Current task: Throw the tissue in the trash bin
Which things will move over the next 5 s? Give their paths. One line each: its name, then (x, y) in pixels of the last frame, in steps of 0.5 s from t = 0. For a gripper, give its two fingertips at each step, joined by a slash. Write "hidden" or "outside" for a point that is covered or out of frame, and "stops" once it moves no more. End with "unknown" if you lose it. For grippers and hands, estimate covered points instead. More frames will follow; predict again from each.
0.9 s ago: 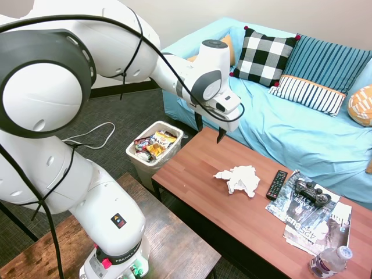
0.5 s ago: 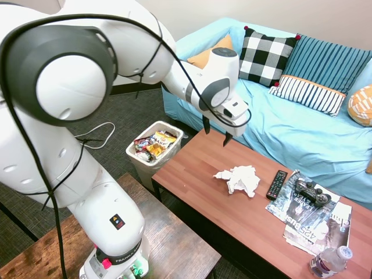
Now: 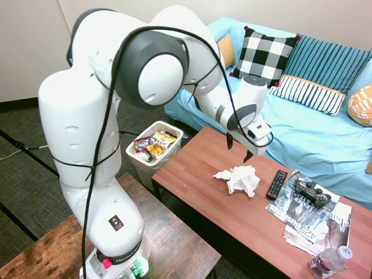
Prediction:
crumpled white tissue: (240, 180) (240, 180) (240, 180) (240, 180) (239, 181) (238, 181) (234, 172) (217, 161) (190, 149) (164, 138) (155, 137)
robot gripper: (230, 149)/(244, 163) (230, 159)/(244, 172) (231, 170)/(242, 182) (231, 172)/(242, 184) (231, 174)/(237, 181) (233, 174)/(236, 179) (229, 164)/(232, 169) (211, 153)/(214, 157) (185, 143)/(188, 147) (158, 133)/(162, 137) (149, 131)/(153, 135)

